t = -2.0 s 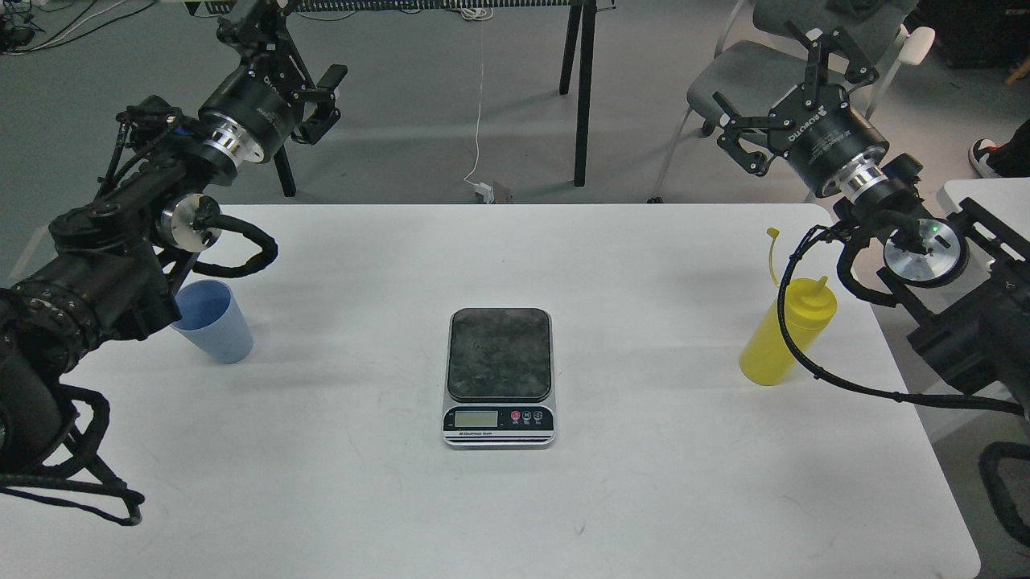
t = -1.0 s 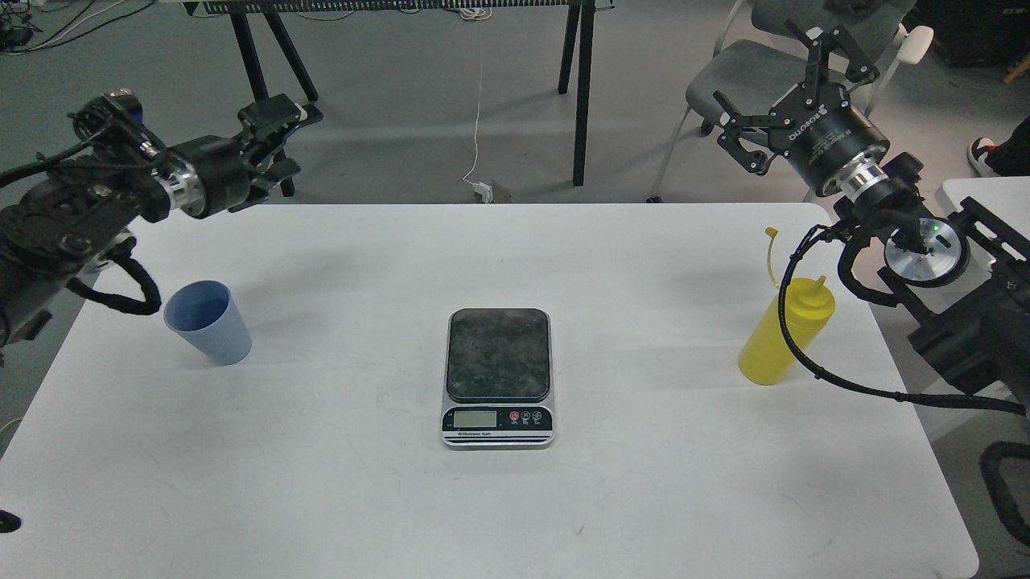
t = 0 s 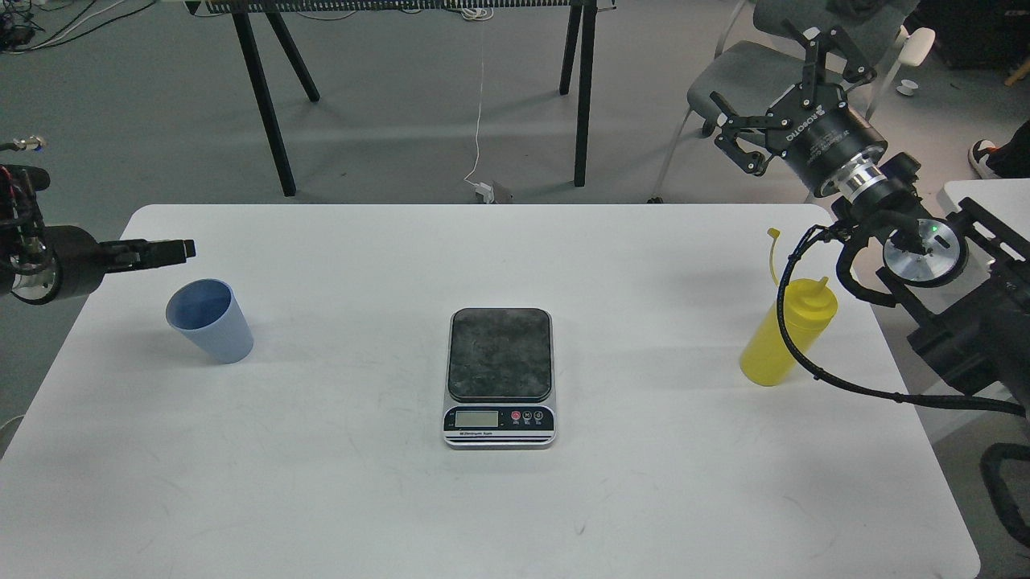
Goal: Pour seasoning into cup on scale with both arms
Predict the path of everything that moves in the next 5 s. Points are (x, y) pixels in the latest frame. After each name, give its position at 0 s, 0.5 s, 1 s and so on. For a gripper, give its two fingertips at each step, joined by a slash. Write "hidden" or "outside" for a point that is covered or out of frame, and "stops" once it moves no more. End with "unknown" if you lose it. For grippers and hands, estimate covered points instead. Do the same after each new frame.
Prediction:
blue plastic cup: (211, 322) (211, 322) (211, 322) (221, 313) (301, 286) (380, 260) (460, 286) (495, 321) (492, 327) stops
robot's left gripper: (190, 247)/(132, 248) (197, 286)/(147, 287) (197, 299)/(177, 298) (166, 300)/(165, 300) (197, 258)/(195, 258) (354, 216)/(352, 215) (463, 253)/(461, 251) (487, 288)/(485, 285) (485, 297)/(477, 291) (512, 287)/(475, 268) outside/(391, 40)
robot's right gripper: (784, 23)/(717, 88) (783, 23)/(716, 88) (784, 23)/(717, 88) (780, 25)/(714, 90) (785, 24)/(719, 89) (788, 26)/(721, 90) (795, 23)/(727, 88) (806, 20)/(737, 84) stops

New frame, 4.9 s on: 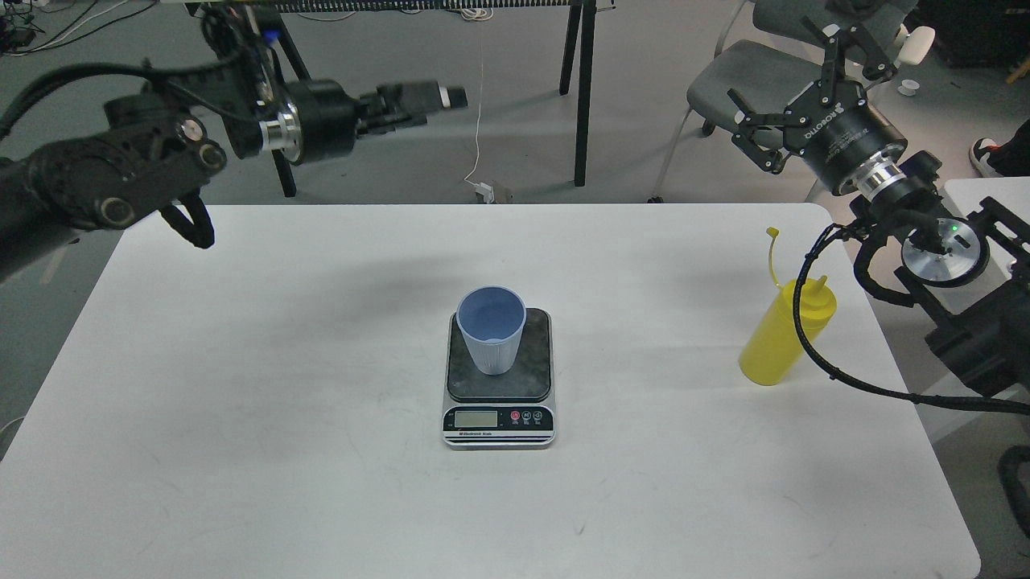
yellow squeeze bottle: (787, 331) (787, 331) (787, 331) (787, 331) (787, 331) (787, 331) (774, 331) (768, 330) (678, 282) (554, 216) (450, 158)
robot's left gripper: (460, 93)/(424, 110) (235, 31)/(266, 91) (247, 79)/(278, 134) (256, 103)/(285, 158) (256, 107)/(284, 162) (257, 112)/(282, 167) (256, 111)/(282, 166) (257, 111)/(283, 166) (258, 104)/(284, 160) (288, 107)/(313, 162) (300, 111)/(324, 166)
robot's right gripper: (803, 19)/(735, 85) outside/(816, 60) outside/(951, 194) (945, 333)/(871, 357) (870, 327)/(802, 351) (833, 288)/(767, 314) (787, 295)/(750, 311) (778, 296)/(746, 311) (735, 145)/(717, 180) (519, 149)/(541, 161) (428, 206)/(456, 195)

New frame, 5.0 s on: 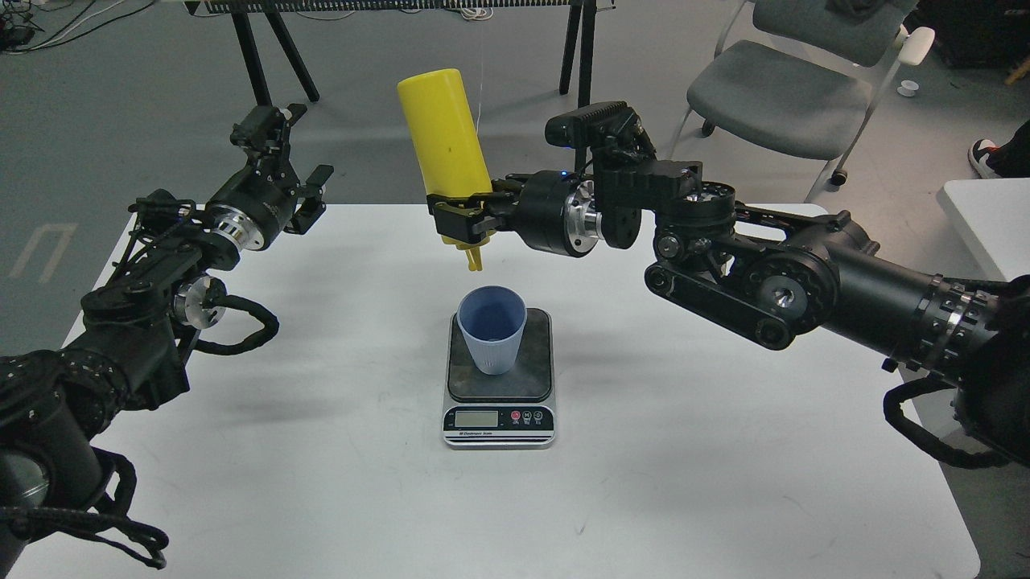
yellow squeeze bottle: (449, 158) (444, 151) (619, 84) (791, 106) (824, 234) (807, 285) (795, 310) (793, 324) stops
robot's left gripper: (300, 111)/(324, 166) (308, 111)/(332, 167) (305, 109)/(330, 164) (314, 108)/(338, 163) (316, 110)/(339, 165) (320, 114)/(342, 170) (323, 114)/(345, 170) (325, 114)/(346, 170) (325, 115)/(347, 171) stops
robot's right gripper: (428, 205)/(455, 194) (426, 201)/(454, 187) (575, 2)/(572, 47) (836, 68)/(793, 86) (853, 210)/(814, 215) (842, 255)/(804, 255) (820, 287)/(784, 286) (823, 300)/(783, 299) (842, 309)/(771, 307) (827, 333)/(757, 336) (949, 346)/(869, 367)

